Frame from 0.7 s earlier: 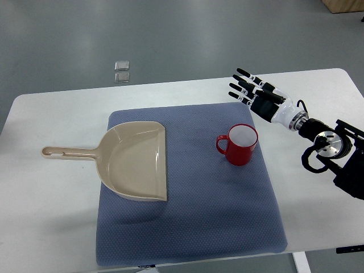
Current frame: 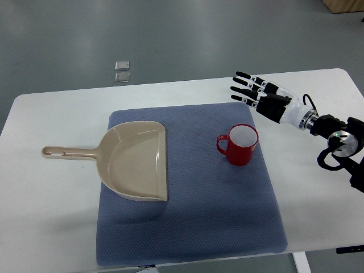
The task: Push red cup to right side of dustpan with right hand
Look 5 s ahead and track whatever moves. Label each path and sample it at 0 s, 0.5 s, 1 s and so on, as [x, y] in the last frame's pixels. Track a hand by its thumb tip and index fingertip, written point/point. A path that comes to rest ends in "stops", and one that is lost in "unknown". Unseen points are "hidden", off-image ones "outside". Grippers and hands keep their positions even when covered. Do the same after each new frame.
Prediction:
red cup: [239, 145] [239, 145] [239, 145] [239, 145] [239, 145] [239, 145] [229, 148] [215, 152] [204, 157] [194, 162] [183, 165]
right robot hand: [243, 91]/[237, 73] [247, 115]/[238, 91] [251, 139]/[240, 108] [248, 151]/[238, 117] [241, 155]/[232, 121] [234, 159]/[226, 126] [220, 161]/[213, 128] [206, 164]/[199, 130] [195, 169]/[189, 135] [184, 173]/[178, 139] [172, 176]/[167, 141]

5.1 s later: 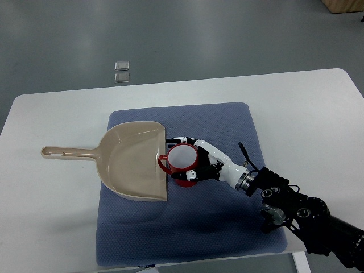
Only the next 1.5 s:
right robot hand: [171, 176]/[166, 140] [174, 171]/[167, 136] [189, 145]/[183, 111] [226, 89]/[225, 72]

